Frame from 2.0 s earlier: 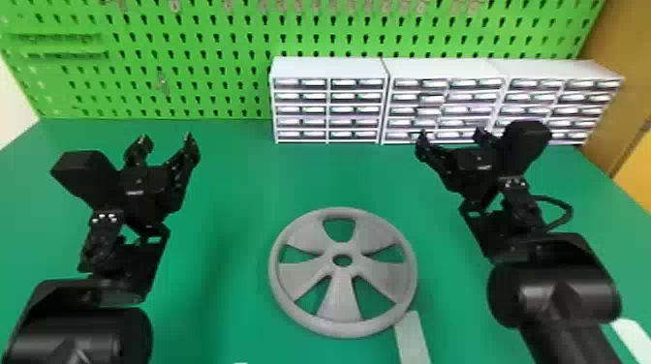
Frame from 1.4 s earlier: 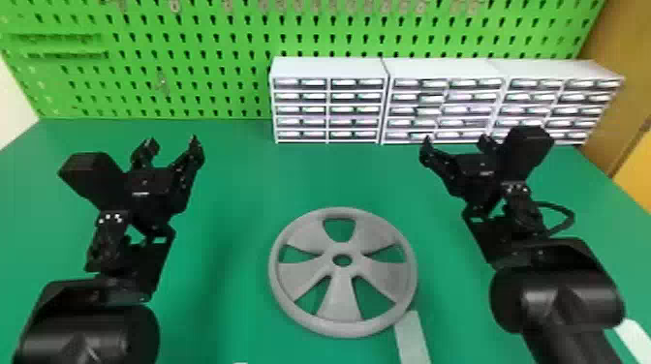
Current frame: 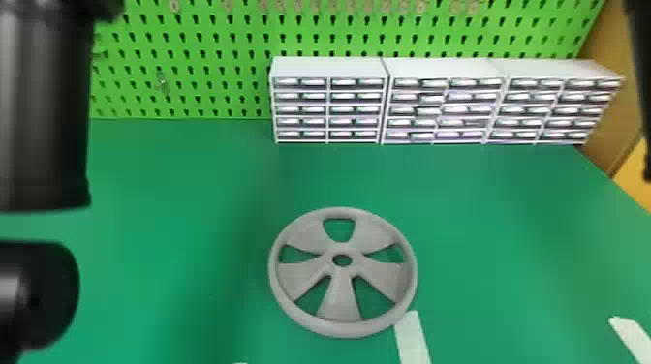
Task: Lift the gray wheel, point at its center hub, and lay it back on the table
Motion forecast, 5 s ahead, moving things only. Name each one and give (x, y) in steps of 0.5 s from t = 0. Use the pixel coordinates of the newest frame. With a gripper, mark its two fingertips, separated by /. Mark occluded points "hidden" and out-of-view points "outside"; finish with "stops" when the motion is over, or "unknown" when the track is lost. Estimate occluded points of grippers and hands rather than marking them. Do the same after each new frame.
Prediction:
robot's right gripper: outside outside outside outside outside outside outside outside outside outside (444, 8)/(504, 7)

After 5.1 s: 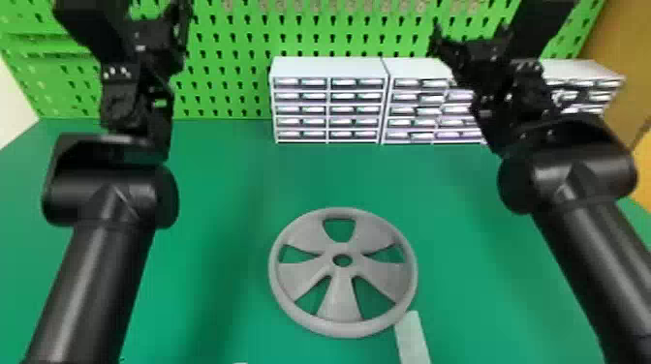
robot's left gripper: outside (140, 63)/(181, 59) (154, 109)/(192, 103) (161, 149)/(198, 143) (166, 157)/(202, 152) (195, 161)/(229, 157) (206, 163)/(241, 160) (206, 159)/(242, 157) (201, 157)/(236, 155) (186, 153)/(222, 150) (186, 152)/(222, 149)
robot's right gripper: (439, 24)/(498, 23) (427, 81)/(480, 80) (424, 116)/(475, 115) (437, 153)/(487, 155) (439, 166)/(488, 170) (438, 163)/(488, 166) (435, 165)/(485, 166) (438, 168)/(488, 170) (444, 171)/(495, 173) stops

